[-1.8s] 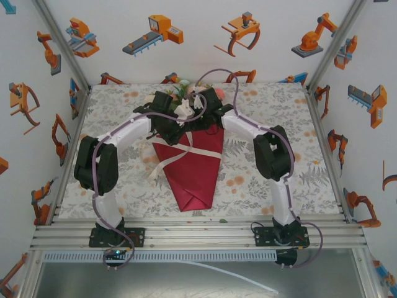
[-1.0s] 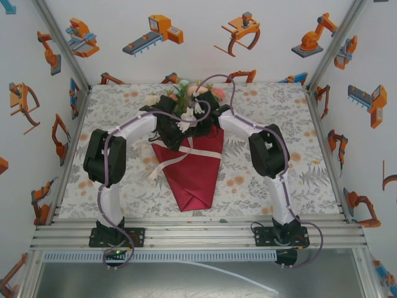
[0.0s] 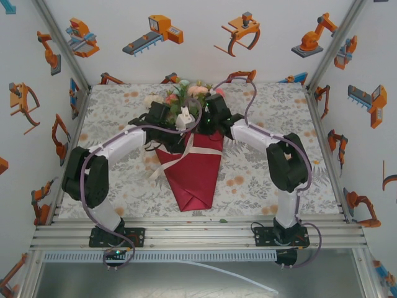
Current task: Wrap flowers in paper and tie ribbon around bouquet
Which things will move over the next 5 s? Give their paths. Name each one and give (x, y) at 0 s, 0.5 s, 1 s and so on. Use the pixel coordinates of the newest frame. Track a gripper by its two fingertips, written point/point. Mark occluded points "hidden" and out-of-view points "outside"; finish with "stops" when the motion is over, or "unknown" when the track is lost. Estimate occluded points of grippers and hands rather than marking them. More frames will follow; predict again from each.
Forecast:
robot's left gripper: (190, 144)/(190, 144) (193, 141)/(193, 141) (192, 141)/(192, 141) (191, 150)/(195, 157) (200, 143)/(208, 158) (202, 144)/(208, 154) (199, 140)/(201, 142) (194, 131)/(196, 136) (194, 129)/(199, 139) (202, 129)/(209, 139) (199, 135)/(206, 142)
robot's right gripper: (196, 122)/(196, 122) (204, 124)/(212, 125) (212, 158)/(219, 157) (195, 127)/(203, 126) (198, 133)/(198, 133) (206, 121)/(206, 121) (204, 136)/(212, 133) (196, 148)/(203, 143) (199, 148)/(199, 148) (204, 150)/(204, 150) (200, 149)/(200, 149)

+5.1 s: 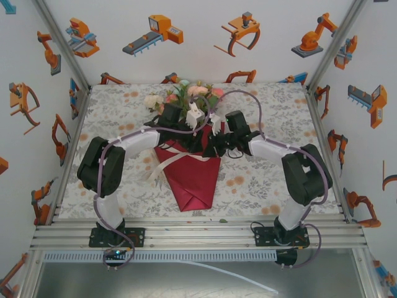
robot's left gripper: (200, 134)/(206, 142) (194, 126)/(201, 138) (204, 149)/(205, 160) (205, 158)/(205, 158) (208, 144)/(208, 144) (207, 136)/(207, 136) (206, 132)/(207, 132) (206, 132)/(206, 132) (197, 136)/(198, 136) (190, 138)/(197, 143) (142, 140)/(151, 135)
robot's right gripper: (201, 147)/(201, 147) (200, 142)/(200, 142) (222, 133)/(227, 133) (226, 133)/(233, 132) (206, 152)/(213, 149) (205, 146)/(211, 150) (201, 140)/(206, 144) (202, 145)/(202, 145) (207, 152)/(207, 152) (223, 146)/(223, 146) (219, 145)/(219, 145)

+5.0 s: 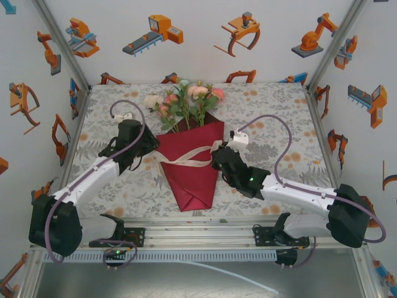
cream ribbon: (187, 159) (186, 159) (188, 161) (191, 164) (193, 166) (193, 165) (194, 165) (193, 165) stops
robot's left gripper: (143, 137)/(152, 133) (144, 151)/(149, 144) (137, 148)/(137, 148) (119, 157)/(119, 157) (98, 166)/(98, 166) (103, 159)/(108, 146) (141, 164)/(149, 152) (142, 170)/(148, 156) (153, 171)/(155, 157) (159, 165)/(159, 163) (145, 166)/(145, 165)
robot's right gripper: (220, 145)/(220, 145) (215, 145)/(215, 145) (230, 139)/(230, 139) (272, 145)/(272, 145) (299, 166)/(299, 166) (292, 148)/(300, 159) (224, 162)/(236, 159) (213, 171)/(225, 162) (218, 166)/(219, 166) (219, 165)/(219, 165) (230, 160)/(230, 160)

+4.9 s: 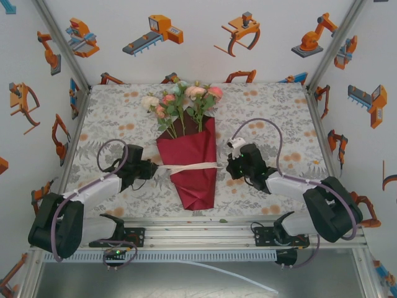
bouquet in red paper: (188, 143) (189, 138) (188, 138) (188, 140) (188, 140) (188, 140) (188, 136) (189, 124) (190, 128) stops
cream ribbon: (190, 167) (193, 164) (193, 169) (193, 167) (193, 167) (193, 167) (192, 164) (192, 152) (190, 156) stops
robot's left gripper: (146, 166)/(146, 164) (123, 165)/(123, 165) (110, 175)/(110, 175) (117, 144)/(122, 134) (143, 147)/(154, 154) (140, 150)/(152, 166) (146, 154)/(150, 161) (134, 137)/(134, 137) (149, 137)/(149, 137) (163, 134)/(163, 134) (174, 131)/(174, 131)
robot's right gripper: (227, 160)/(227, 160) (255, 158)/(255, 158) (274, 169)/(274, 169) (257, 159)/(265, 163) (234, 160)/(247, 153) (236, 162)/(236, 162) (235, 158)/(235, 158) (257, 148)/(257, 148) (240, 146)/(240, 146) (222, 140)/(222, 140) (214, 130)/(214, 130)

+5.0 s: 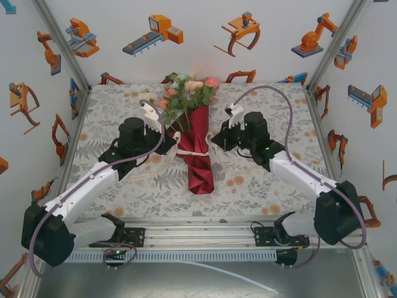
robot's left gripper: (174, 131)/(174, 131) (176, 129)/(176, 129) (178, 126)/(178, 126) (179, 126)/(179, 126) (179, 128)/(179, 128) (181, 134)/(181, 134) (189, 134)/(189, 134) (190, 137)/(190, 137) (190, 133)/(190, 133) (194, 128)/(194, 128) (195, 127)/(195, 127)
robot's right gripper: (214, 130)/(214, 130) (202, 128)/(209, 124) (223, 132)/(234, 134) (219, 139)/(225, 141) (215, 119)/(215, 119) (168, 123)/(174, 123) (187, 112)/(194, 112) (166, 119)/(177, 118) (199, 116)/(210, 117) (200, 123)/(209, 123) (196, 122)/(198, 123)

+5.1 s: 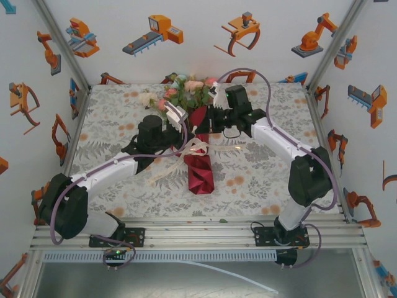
cream ribbon: (194, 149) (193, 148) (193, 148) (190, 148) (187, 148) (186, 149) stops
robot's left gripper: (195, 127)/(195, 127) (160, 115)/(173, 116) (165, 137)/(176, 139) (174, 135)/(174, 135) (168, 136)/(169, 136) (166, 139)/(170, 140) (162, 137)/(165, 137) (166, 139)/(174, 142) (169, 135)/(169, 135) (167, 134)/(167, 134) (182, 137)/(182, 137)
robot's right gripper: (197, 122)/(197, 122) (202, 124)/(202, 124) (203, 126)/(203, 126) (205, 125)/(205, 125) (205, 123)/(205, 123) (204, 123)/(204, 123) (204, 123)/(204, 123) (204, 125)/(204, 125) (204, 124)/(204, 124) (199, 123)/(199, 123) (195, 119)/(195, 119)

